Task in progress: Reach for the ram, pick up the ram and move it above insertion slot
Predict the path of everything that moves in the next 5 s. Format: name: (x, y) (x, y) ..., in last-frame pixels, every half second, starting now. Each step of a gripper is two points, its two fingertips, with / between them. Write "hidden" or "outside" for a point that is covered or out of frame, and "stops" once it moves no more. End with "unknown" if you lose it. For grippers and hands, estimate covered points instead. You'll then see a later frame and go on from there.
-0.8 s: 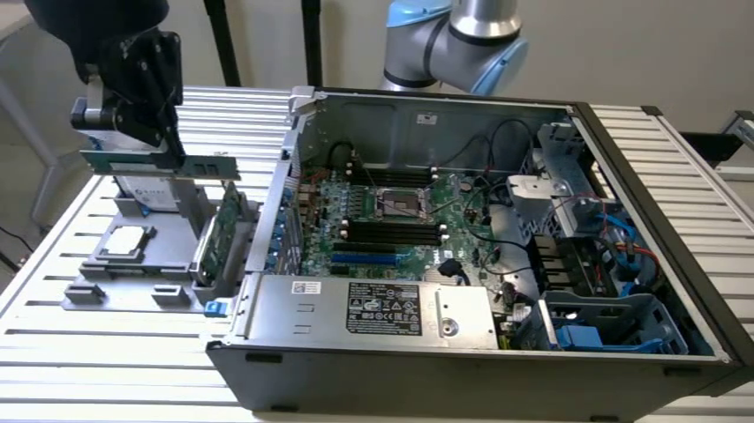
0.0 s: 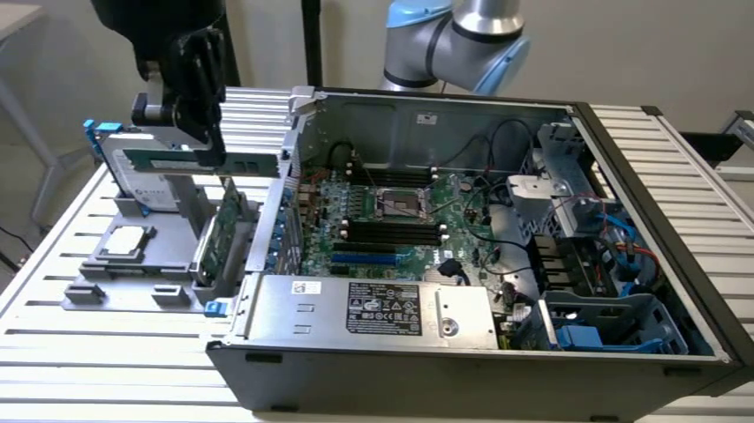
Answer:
green RAM stick: (201, 163) (227, 162) (253, 161) (279, 160) (305, 159) (324, 157) (338, 154) (353, 150) (367, 147) (379, 144) (382, 141)
gripper: (231, 161)/(230, 163) (257, 161)/(257, 163) (284, 161)/(283, 163) (309, 160)/(309, 162) (334, 159)/(334, 161) (356, 156)/(357, 158) (370, 154)/(371, 156) (381, 150)/(382, 152) (391, 147)/(391, 149) (399, 144)/(399, 146) (404, 141)/(404, 143)

